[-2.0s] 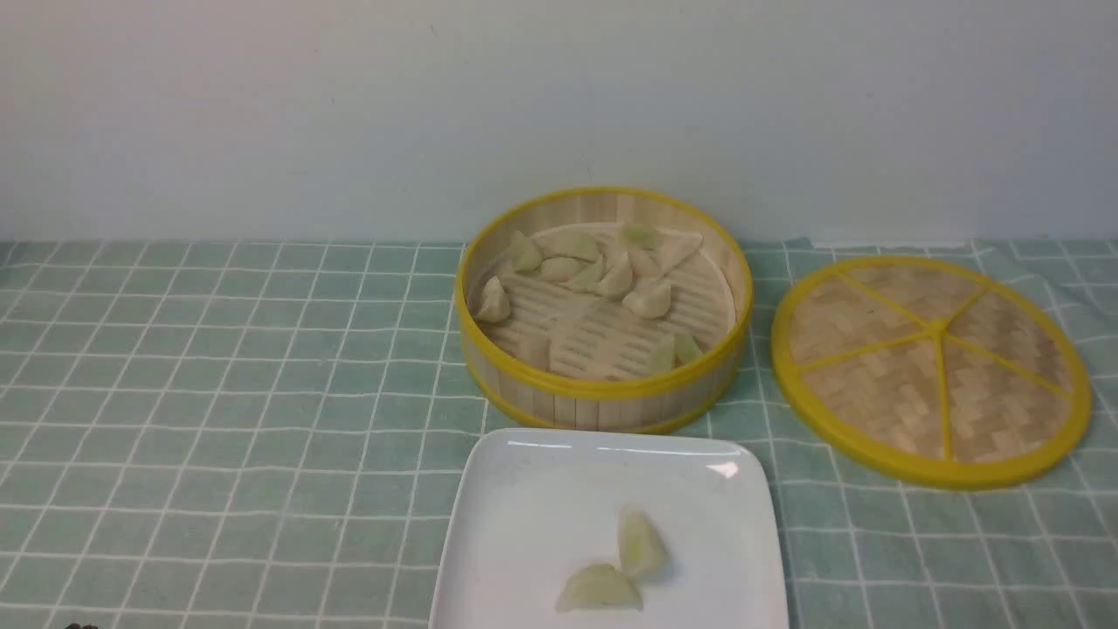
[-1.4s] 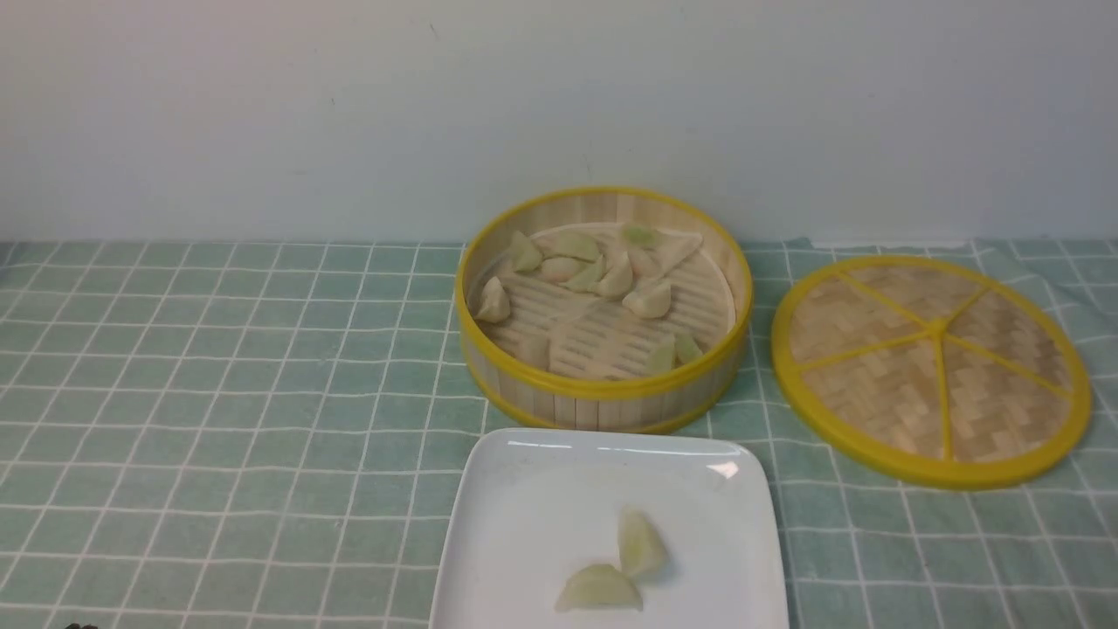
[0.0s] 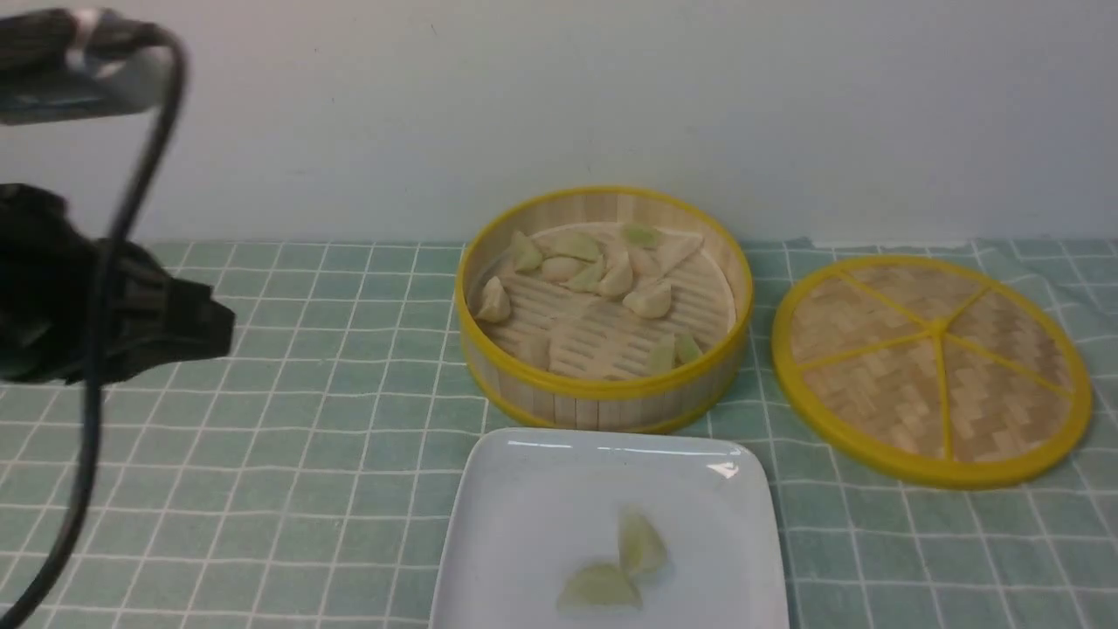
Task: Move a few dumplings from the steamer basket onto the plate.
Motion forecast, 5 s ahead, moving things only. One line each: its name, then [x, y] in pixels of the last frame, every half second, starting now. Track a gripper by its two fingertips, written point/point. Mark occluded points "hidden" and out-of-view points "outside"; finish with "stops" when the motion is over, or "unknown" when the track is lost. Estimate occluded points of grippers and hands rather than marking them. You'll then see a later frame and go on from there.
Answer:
white dumpling: [493, 302] [493, 302] [493, 302] [493, 302] [493, 313] [487, 218] [437, 390] [487, 546] [505, 610] stops
white dumpling: [648, 301] [648, 301] [648, 301] [648, 301] [648, 301] [648, 301] [648, 301] [648, 301] [648, 301] [656, 288] [690, 252]
robot's left gripper: [215, 330]/[215, 330] [430, 252]/[430, 252] [493, 241]/[496, 243] [479, 278]/[519, 303] [484, 298]/[518, 326] [492, 206]/[512, 219] [450, 368]/[474, 383] [501, 566]/[522, 586] [490, 518]/[543, 561] [359, 388]/[359, 388] [200, 297]/[200, 297]
robot's right gripper: outside outside outside outside outside outside [1048, 258]/[1048, 258] [751, 218]/[755, 215] [646, 277]/[681, 248] [624, 316]/[642, 298] [645, 221]/[662, 210]

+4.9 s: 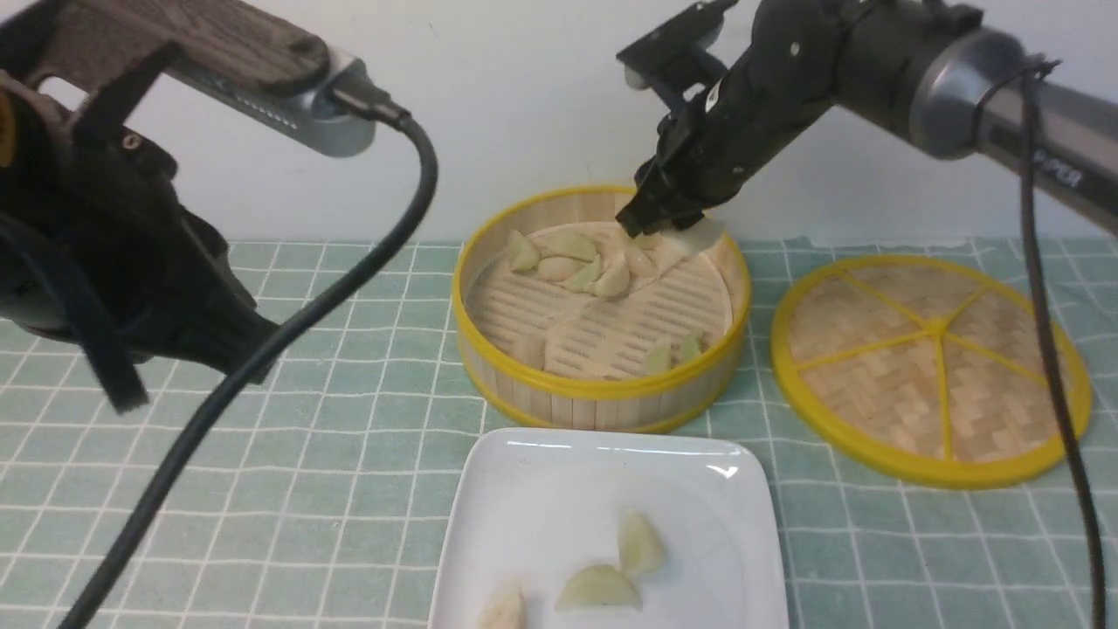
white dumpling: [688, 239] [695, 304] [701, 461] [697, 543] [692, 547] [683, 543] stops
robot's left gripper: [231, 312]/[231, 312] [93, 332]/[93, 332] [105, 576]/[105, 576] [117, 569]/[117, 569] [178, 415]/[178, 415] [223, 363]/[223, 363] [135, 349]/[135, 349] [119, 347]/[119, 347] [38, 560]/[38, 560] outside outside
robot's right gripper: [645, 226]/[660, 214] [637, 273]/[655, 261] [642, 494]/[661, 483] [647, 474]/[698, 450] [1060, 95]/[1061, 95] outside outside stops

